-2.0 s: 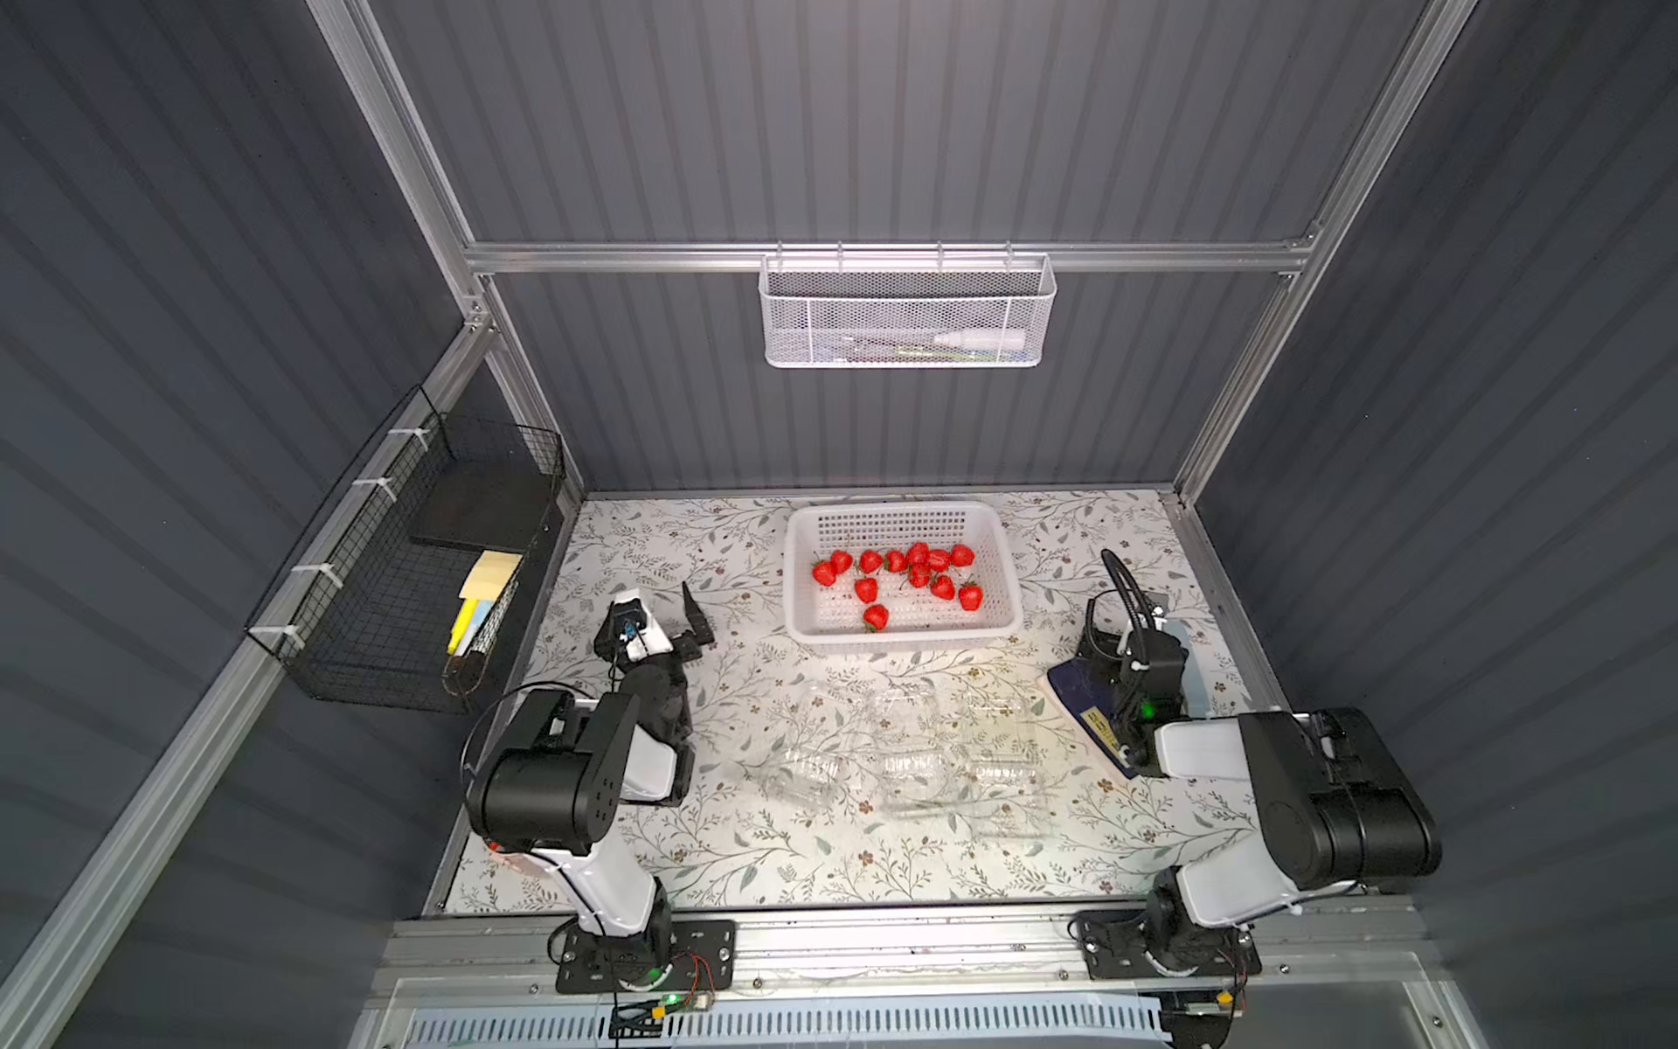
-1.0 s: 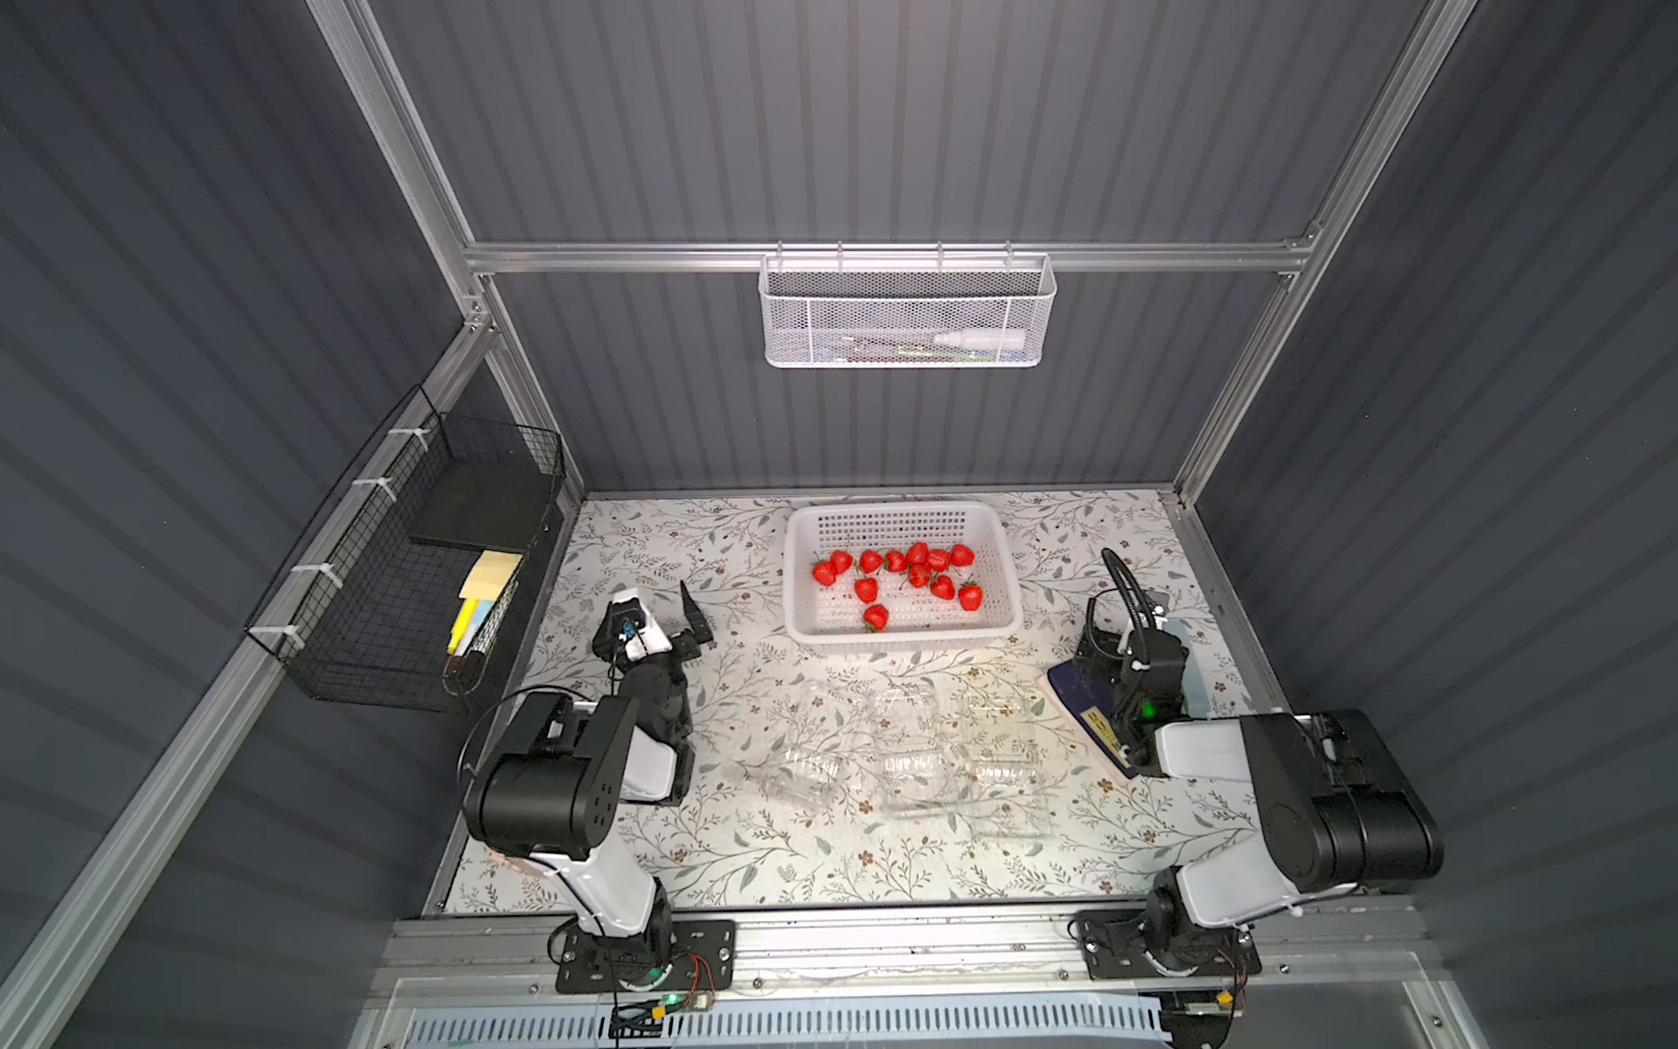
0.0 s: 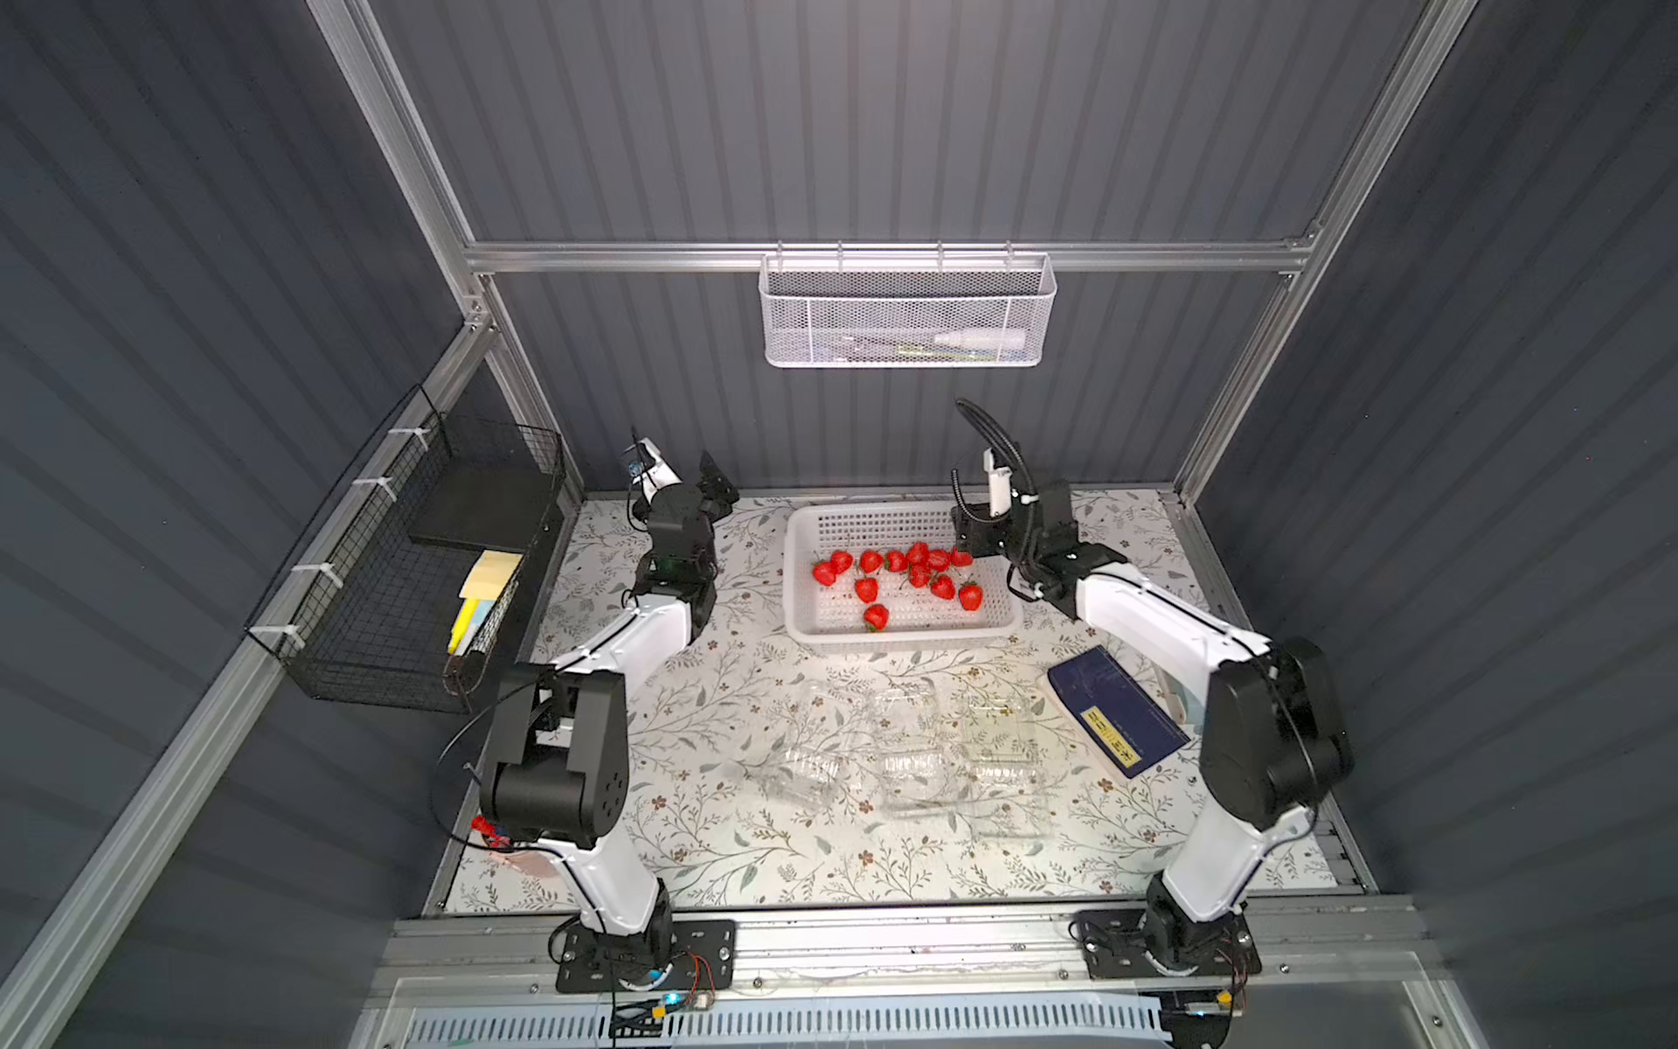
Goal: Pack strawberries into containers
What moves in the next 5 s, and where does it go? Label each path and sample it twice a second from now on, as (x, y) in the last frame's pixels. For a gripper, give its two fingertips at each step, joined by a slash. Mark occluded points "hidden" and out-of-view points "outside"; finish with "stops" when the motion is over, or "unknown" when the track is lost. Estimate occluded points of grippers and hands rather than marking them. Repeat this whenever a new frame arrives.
red strawberry: (936, 561) (936, 561) (935, 561) (933, 559) (931, 559) (931, 559) (931, 559) (906, 688) (906, 788) stops
left gripper: (705, 454)/(737, 493) (772, 486)/(785, 525) (779, 488)/(790, 527) (781, 488)/(792, 527) (781, 488)/(792, 527) (781, 494)/(792, 532) (781, 504)/(792, 541) (782, 501)/(793, 540) (784, 501)/(794, 541) (784, 504)/(794, 543) (784, 515)/(794, 553)
right gripper: (954, 511)/(957, 548) (922, 533)/(931, 560) (918, 545)/(930, 574) (918, 546)/(928, 572) (920, 547)/(928, 572) (921, 548)/(929, 573) (923, 548)/(930, 574) (895, 681)/(916, 707) (898, 776)/(920, 801) (894, 784)/(918, 816) (907, 622)/(923, 652)

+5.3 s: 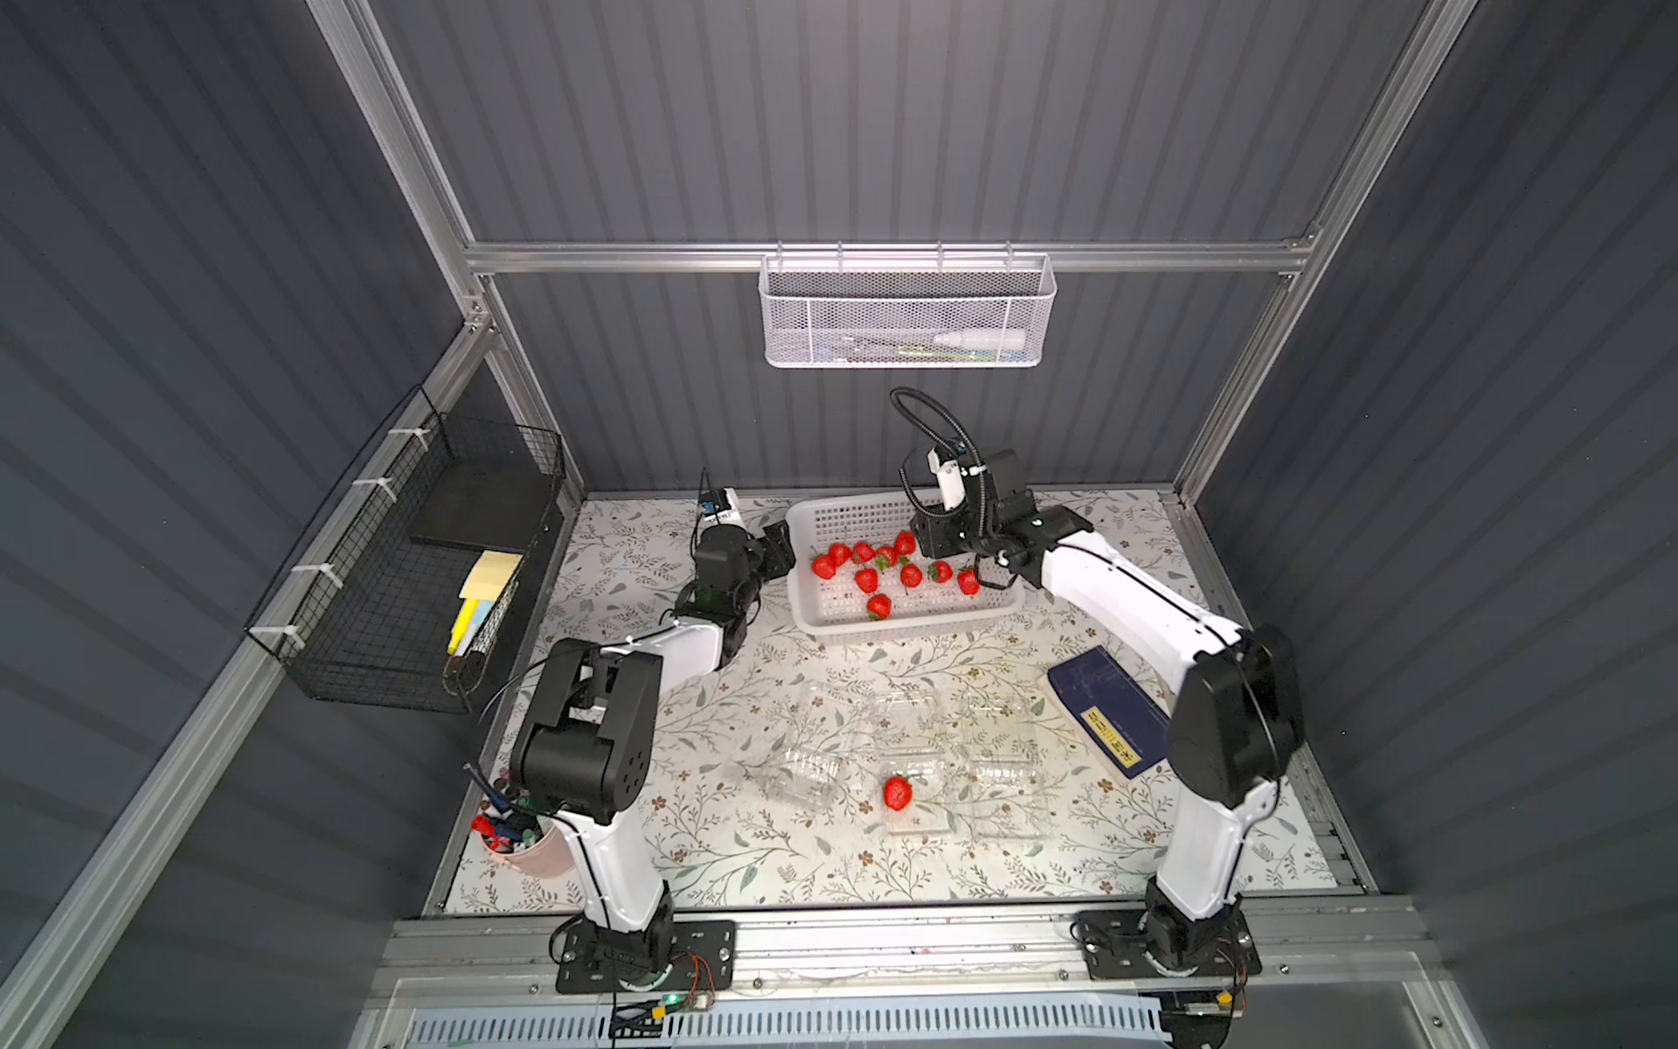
red strawberry: (905, 543) hidden hidden hidden hidden hidden hidden (884, 656) hidden hidden (923, 782)
right gripper: (915, 524)/(926, 553) (903, 523)/(913, 550) (897, 530)/(907, 556) (897, 527)/(907, 553) (897, 535)/(907, 559) (902, 535)/(912, 559) (885, 612)/(902, 639) (893, 709)/(914, 737) (907, 777)/(929, 806) (904, 751)/(924, 782) (907, 684)/(926, 716)

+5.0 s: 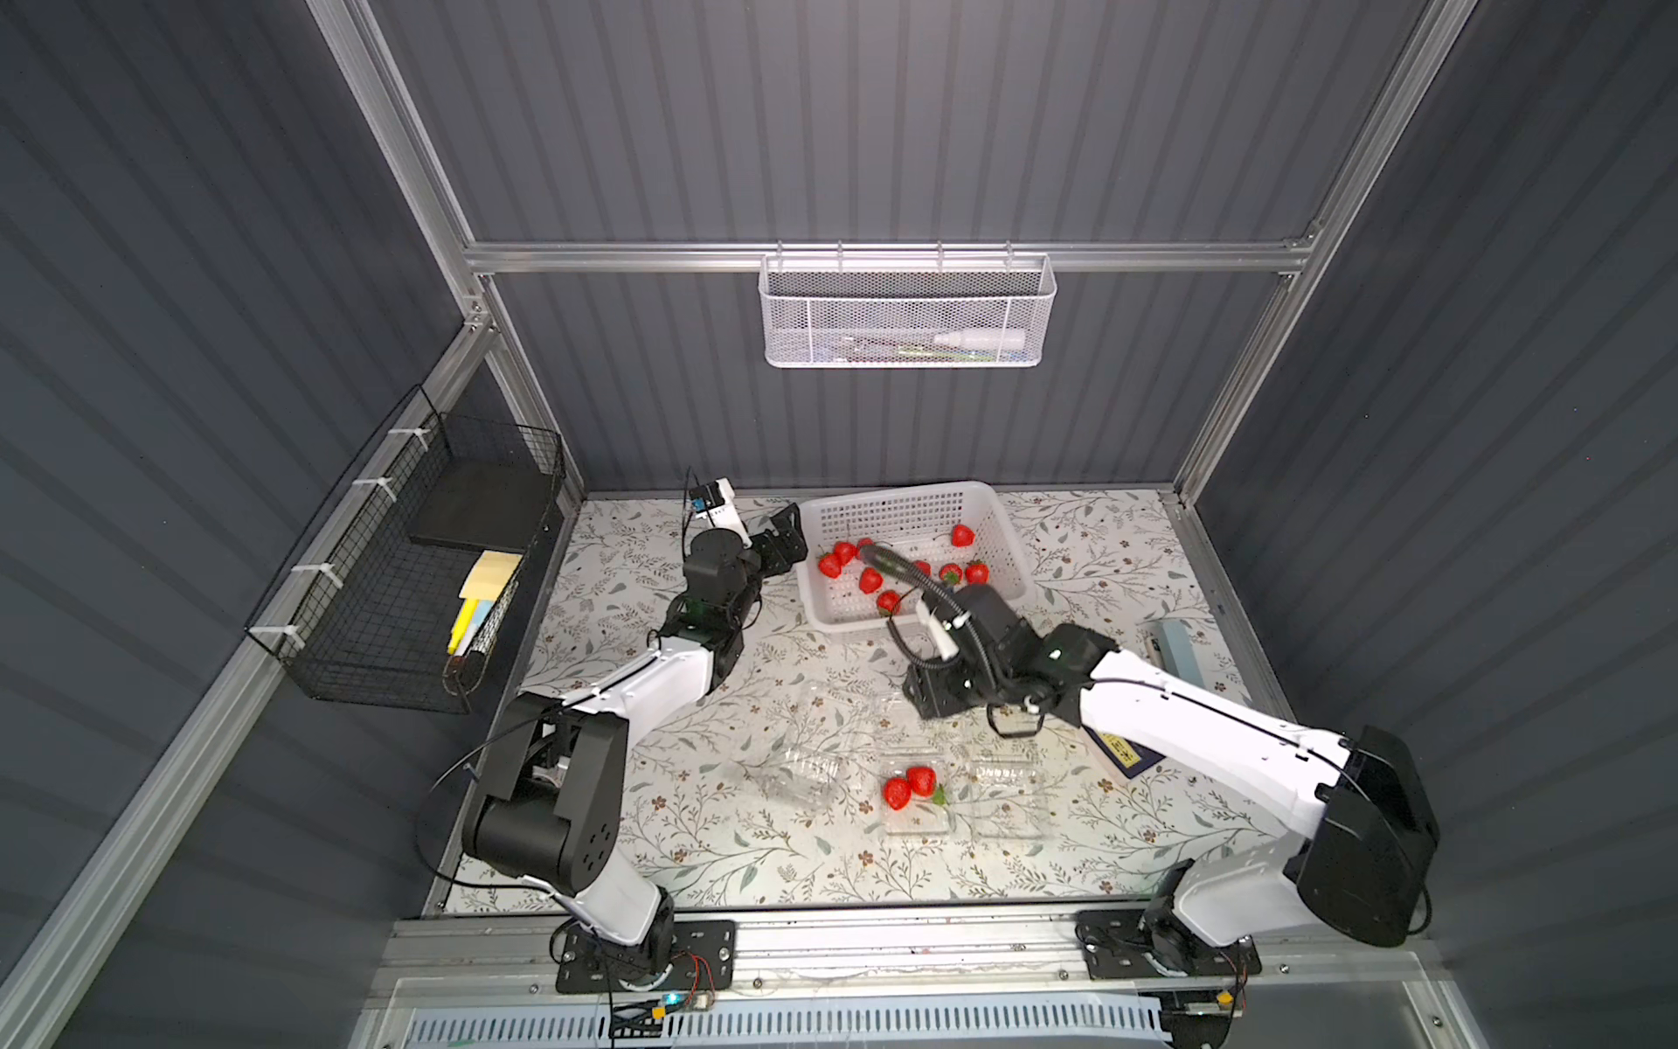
left gripper: (794, 504)/(808, 548) (789, 517)/(802, 561) (789, 540)/(802, 577) stops
right gripper: (907, 684)/(926, 716) (928, 543)/(939, 577) (926, 535)/(936, 564) (928, 551)/(941, 580) (928, 553)/(943, 580) (932, 532)/(944, 559) (927, 552)/(940, 579) (926, 557)/(939, 583) stops

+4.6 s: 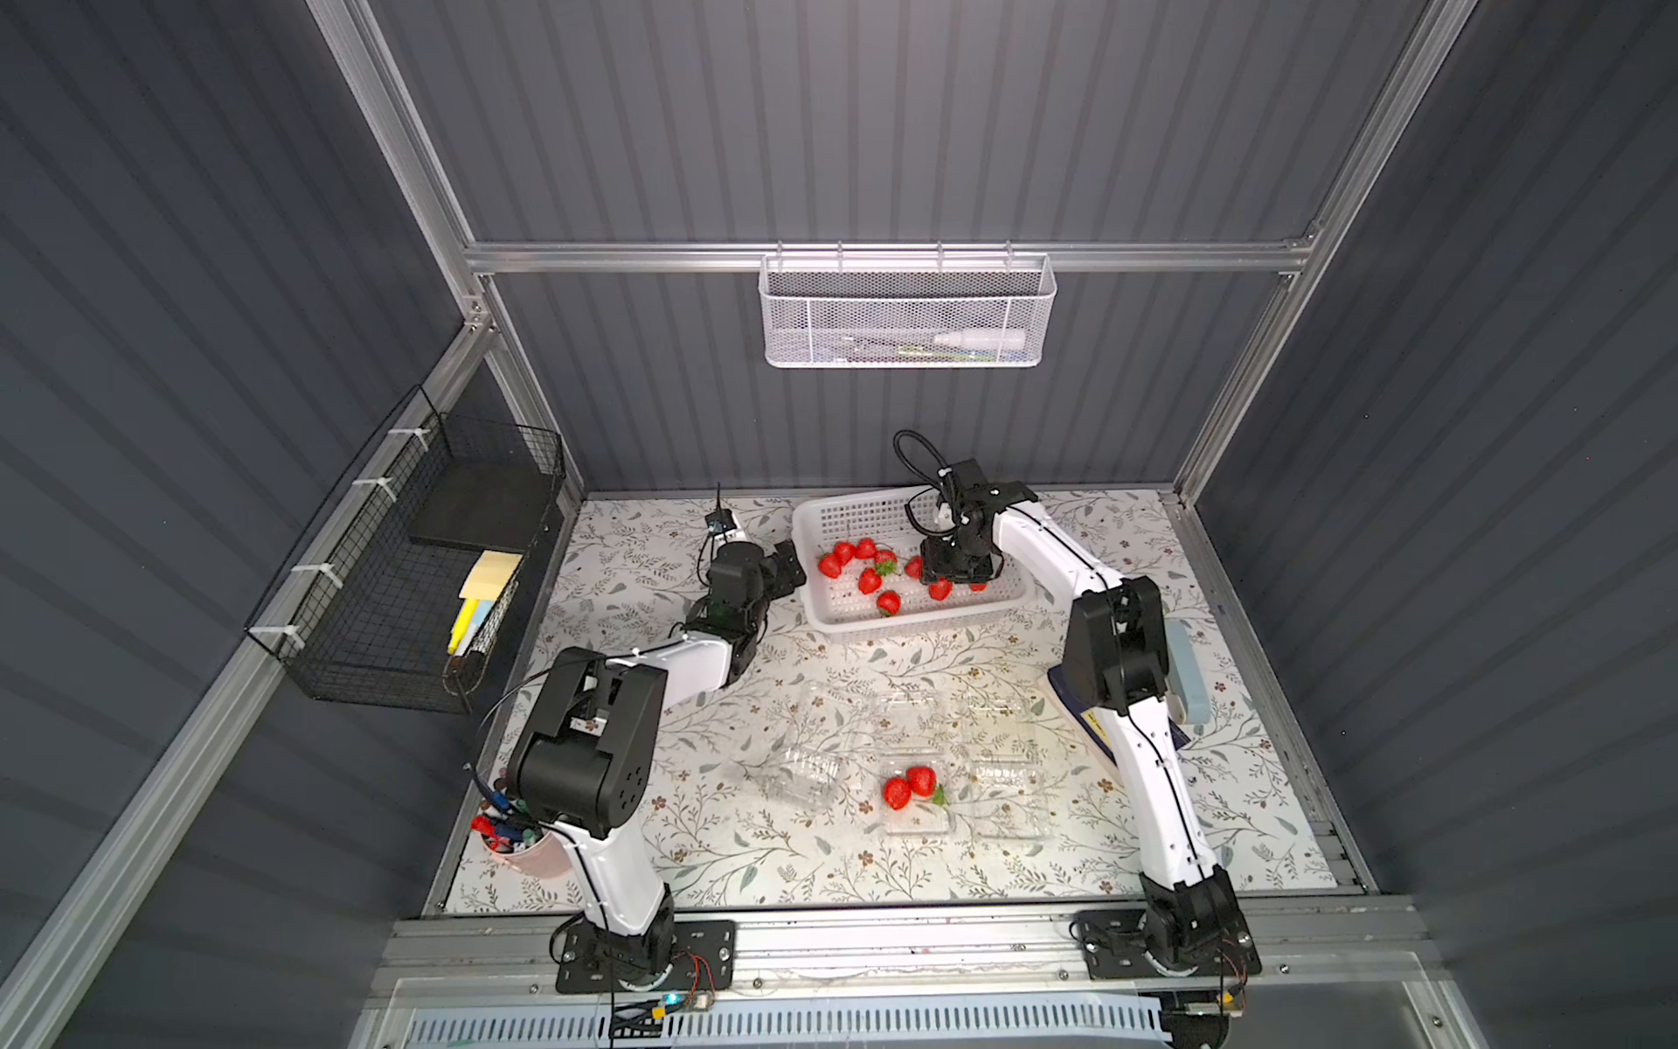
red strawberry: (939, 587) (939, 590) (933, 577) (915, 585) (901, 747) (899, 800) (912, 817) stops
left gripper: (789, 540)/(802, 577) (789, 540)/(802, 577) (789, 538)/(802, 577) (789, 504)/(802, 551) (773, 479)/(788, 532) (768, 477)/(784, 532) (773, 484)/(788, 537) (773, 489)/(789, 540) (780, 516)/(793, 559) (783, 531)/(796, 573) (784, 539)/(797, 581)
right gripper: (923, 556)/(933, 580) (928, 569)/(944, 593) (926, 559)/(941, 577) (907, 574)/(926, 601) (895, 734)/(919, 763) (886, 787)/(912, 813) (888, 800)/(917, 826) (901, 666)/(924, 697) (934, 554)/(947, 582) (941, 548)/(956, 573) (941, 563)/(964, 583)

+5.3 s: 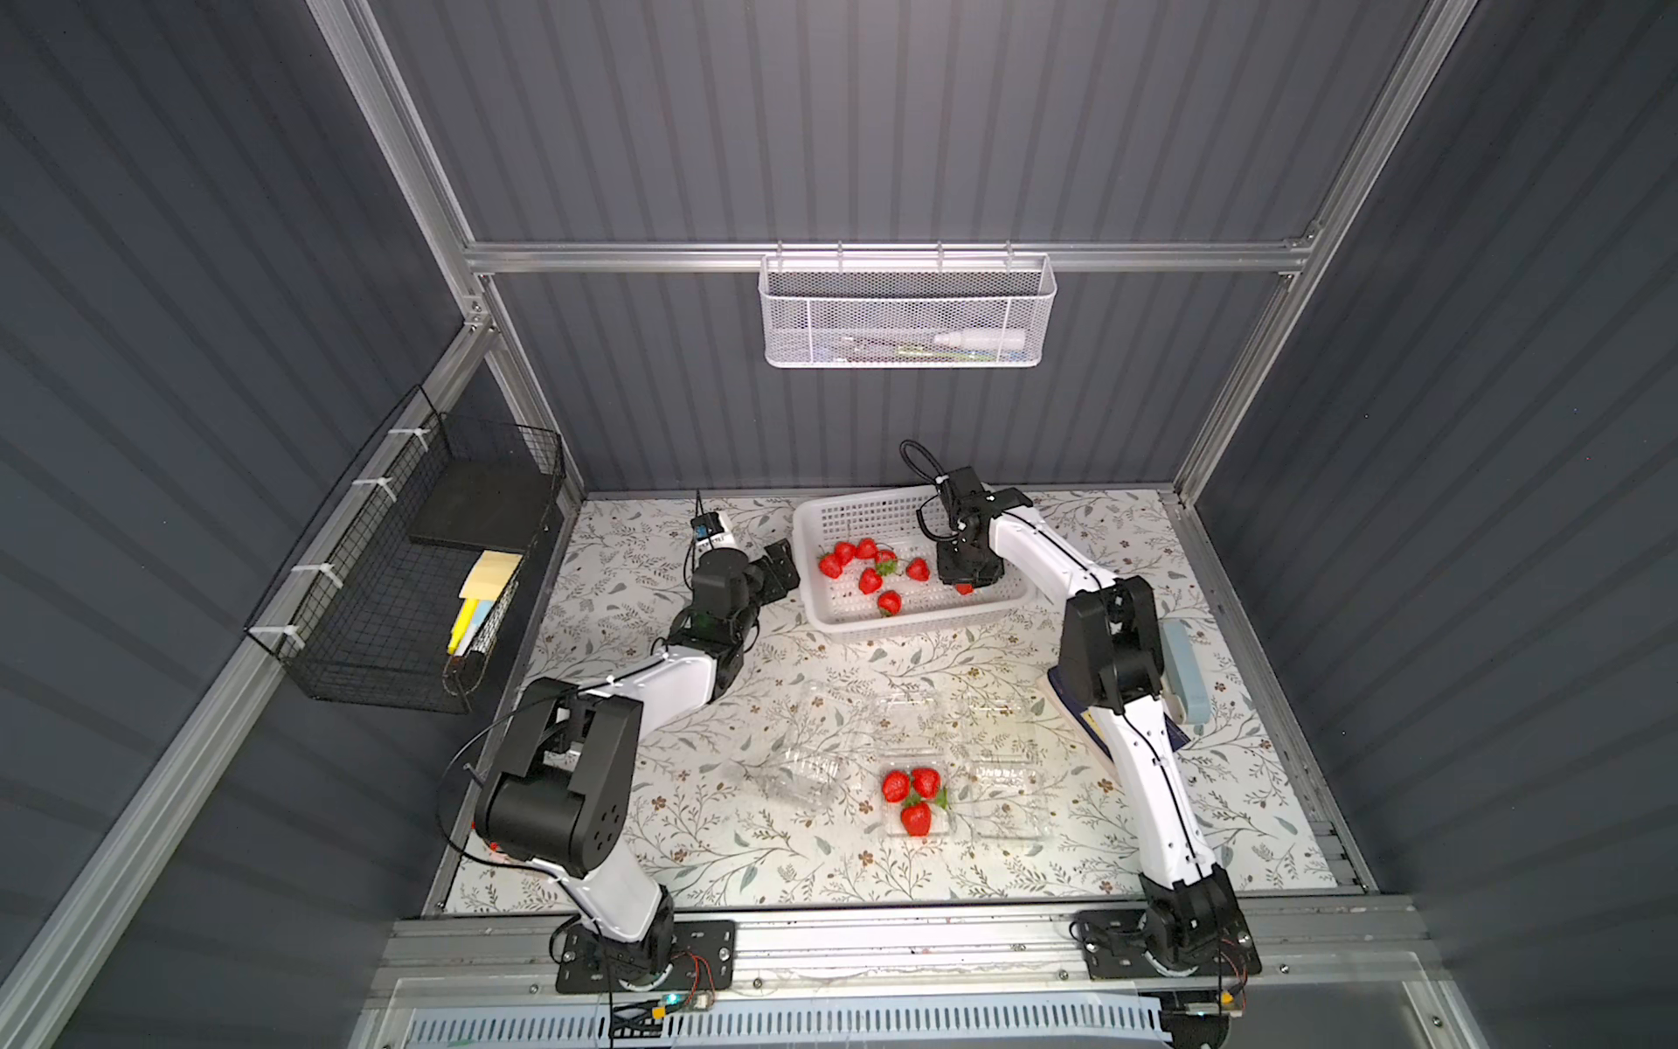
red strawberry: (962, 582) (954, 571) (938, 626) (930, 711) (934, 766) (939, 821) (941, 818) (944, 816) stops
left gripper: (784, 540)/(797, 582) (784, 536)/(797, 578) (778, 517)/(793, 563) (774, 505)/(789, 554) (775, 507)/(789, 557) (776, 509)/(789, 559) (788, 549)/(796, 601) (800, 590)/(802, 643) (831, 605)/(831, 655) (840, 600)/(840, 648) (853, 598)/(851, 642)
right gripper: (941, 569)/(970, 585) (937, 559)/(962, 574) (922, 615)/(946, 632) (913, 701)/(939, 718) (914, 756)/(944, 765) (915, 810)/(949, 813) (926, 742)/(939, 754) (936, 674)/(928, 695) (929, 678)/(919, 700) (933, 682)/(922, 705) (936, 683)/(941, 705)

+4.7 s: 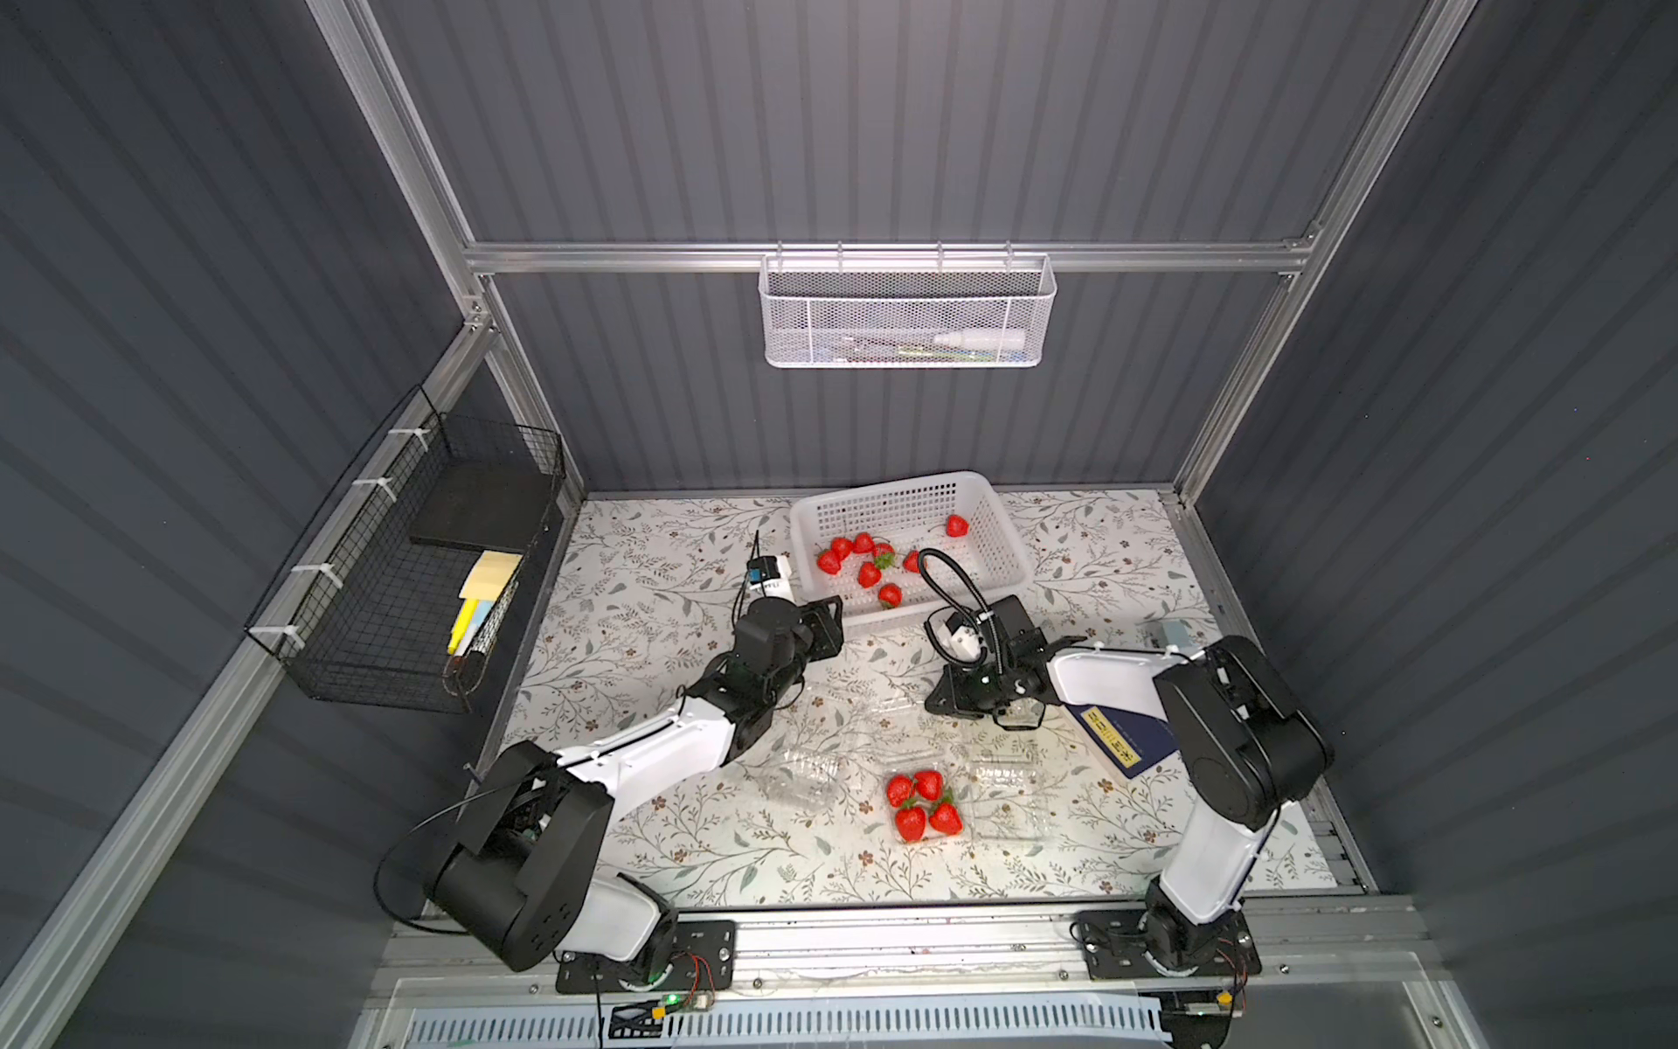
red strawberry: (899, 789) (912, 784) (897, 753) (891, 742) (893, 738) (895, 734) stops
red strawberry: (928, 784) (941, 779) (926, 750) (918, 737) (920, 730) (922, 723) stops
red strawberry: (910, 821) (923, 816) (905, 784) (899, 771) (904, 767) stops
red strawberry: (947, 818) (960, 808) (941, 779) (936, 766) stops
clear clamshell container: (915, 774) (928, 768) (912, 745) (907, 734) (909, 731) (911, 728) (913, 727) (916, 729) stops
left gripper: (842, 598)/(842, 645) (860, 598)/(857, 640) (889, 611)/(878, 653) (897, 637)/(884, 669) (897, 639)/(882, 673) (897, 641)/(880, 677) (899, 643)/(879, 679) (904, 646)/(882, 682) (915, 659)/(890, 692) (926, 676)/(900, 705) (926, 688)/(902, 716)
right gripper: (936, 684)/(926, 708) (936, 682)/(952, 703) (923, 650)/(944, 679) (918, 640)/(939, 669) (922, 646)/(944, 675) (926, 652)/(949, 681) (935, 683)/(955, 712) (948, 723)/(961, 752) (950, 716)/(964, 746) (949, 718)/(964, 751) (941, 743)/(955, 781)

